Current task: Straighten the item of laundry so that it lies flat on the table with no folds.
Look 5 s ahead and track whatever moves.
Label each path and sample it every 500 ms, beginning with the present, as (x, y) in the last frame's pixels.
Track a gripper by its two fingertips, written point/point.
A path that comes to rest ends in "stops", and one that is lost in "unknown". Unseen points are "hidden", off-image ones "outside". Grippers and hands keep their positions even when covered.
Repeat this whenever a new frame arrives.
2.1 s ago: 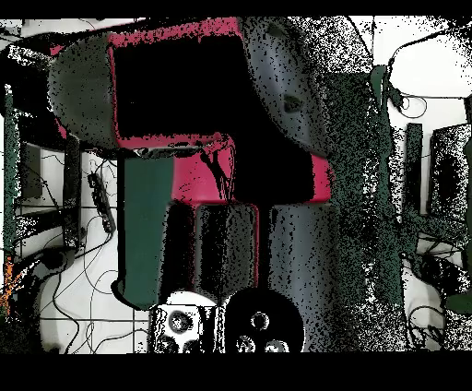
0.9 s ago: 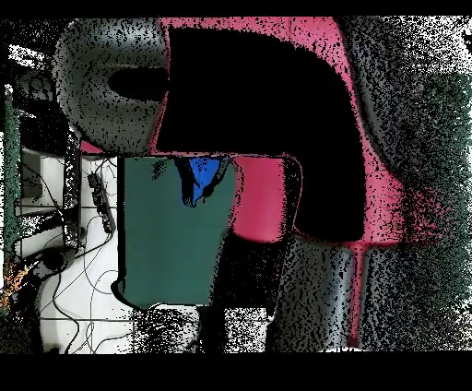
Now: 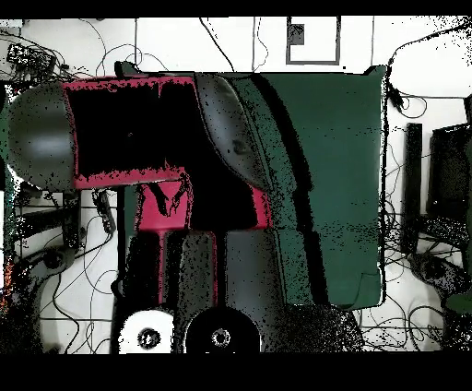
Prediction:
blue T-shirt: hidden hidden (153, 158) (147, 156) hidden (170, 156) (208, 155) (238, 150) (251, 153) (262, 154) (285, 155)
gripper: (156, 137)/(156, 137) (142, 146)/(142, 146) (121, 157)/(121, 157) (123, 165)/(123, 165) (148, 161)/(148, 161) (203, 146)/(203, 146) (255, 141)/(255, 141) (297, 144)/(297, 144) (324, 154)/(324, 154) (333, 163)/(333, 163) (358, 154)/(358, 154)

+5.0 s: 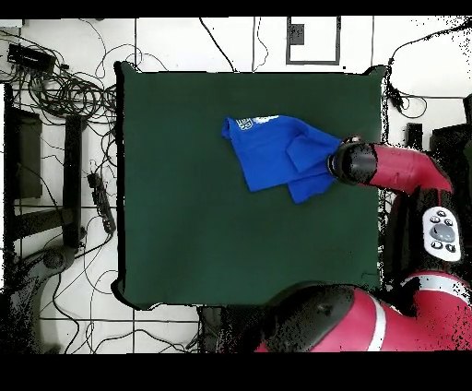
blue T-shirt: (285, 155) (297, 153) stops
gripper: (363, 153)/(363, 153) (372, 141)/(377, 155) (357, 134)/(364, 146) (335, 114)/(344, 127) (322, 107)/(331, 120) (313, 113)/(323, 126) (306, 131)/(315, 144) (308, 142)/(317, 154) (314, 153)/(323, 164) (309, 157)/(317, 168) (306, 156)/(315, 167)

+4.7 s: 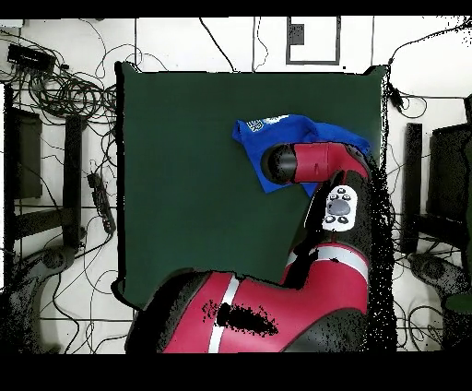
blue T-shirt: (299, 153) (299, 153) (299, 153) (299, 153) (299, 152) (300, 150) (301, 148) (302, 146) (303, 143) stops
gripper: (308, 157)/(317, 168) (306, 155)/(314, 166) (310, 159)/(313, 163) (316, 161)/(316, 161) (326, 150)/(326, 150) (338, 122)/(338, 122) (343, 107)/(343, 107) (328, 97)/(328, 97) (324, 86)/(325, 88) (320, 76)/(326, 89) (318, 72)/(325, 86)

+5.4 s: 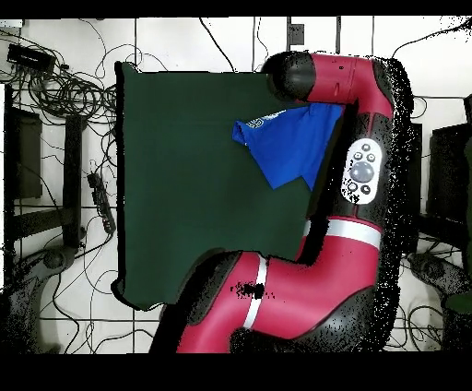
gripper: (310, 64)/(317, 79) (297, 50)/(306, 66) (282, 64)/(292, 78) (261, 75)/(268, 91) (246, 82)/(250, 100) (253, 95)/(255, 112) (261, 109)/(264, 125) (264, 124)/(266, 138) (253, 125)/(255, 140) (239, 130)/(241, 144) (236, 134)/(238, 149)

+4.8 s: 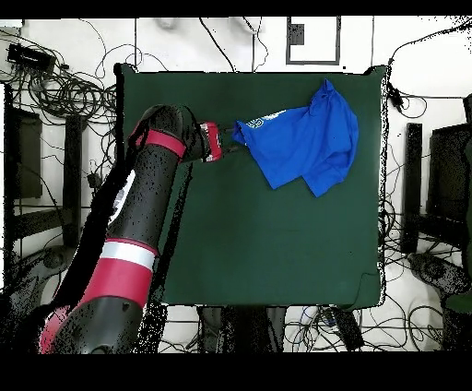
blue T-shirt: (305, 141) (305, 141) (306, 140) (307, 139) (308, 138) (309, 137) (311, 134) (310, 132) (308, 130) (306, 129) (303, 126)
gripper: (236, 131)/(238, 146) (239, 139)/(241, 153) (250, 147)/(252, 161) (264, 138)/(267, 152) (268, 135)/(271, 149) (270, 124)/(273, 138) (273, 93)/(277, 108) (259, 67)/(263, 82) (243, 68)/(247, 83) (241, 70)/(246, 84) (238, 57)/(244, 71)

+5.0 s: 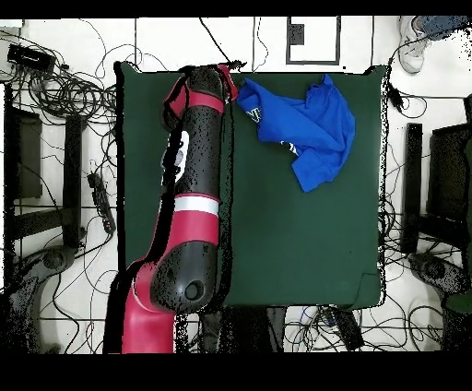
blue T-shirt: (303, 126) (298, 121) stops
gripper: (239, 61)/(245, 75) (233, 49)/(239, 63) (229, 67)/(232, 82) (238, 78)/(239, 94) (241, 76)/(242, 93) (237, 80)/(238, 96) (233, 76)/(236, 92) (238, 83)/(241, 98) (241, 87)/(243, 102) (242, 89)/(243, 98) (244, 93)/(244, 93)

